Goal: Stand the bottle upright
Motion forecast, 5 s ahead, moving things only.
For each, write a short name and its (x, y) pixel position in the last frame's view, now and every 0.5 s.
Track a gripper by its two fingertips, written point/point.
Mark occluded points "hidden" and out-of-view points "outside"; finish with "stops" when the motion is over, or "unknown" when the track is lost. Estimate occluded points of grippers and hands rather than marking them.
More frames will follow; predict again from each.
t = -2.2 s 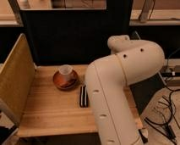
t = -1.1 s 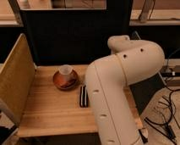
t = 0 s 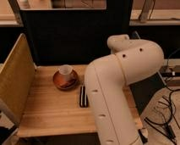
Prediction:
robot's right gripper: (106, 73)/(123, 72) (95, 70)/(111, 68) (93, 71)/(108, 71) (95, 77)/(111, 76) (95, 81)/(110, 80) (92, 81)/(108, 80) (94, 79)/(110, 78) (96, 78)/(111, 78) (95, 80)/(110, 79) (98, 81)/(106, 81) (101, 79)/(102, 79)

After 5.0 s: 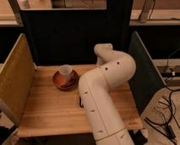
robot's right gripper: (101, 79)/(102, 79) (100, 74)/(101, 74) (99, 65)/(100, 65) (99, 63)/(100, 63) (99, 67)/(100, 66) (99, 67)/(100, 67) (95, 62)/(96, 62) (99, 57)/(100, 57) (99, 57)/(101, 57) (97, 57)/(103, 56) (92, 58)/(107, 55)

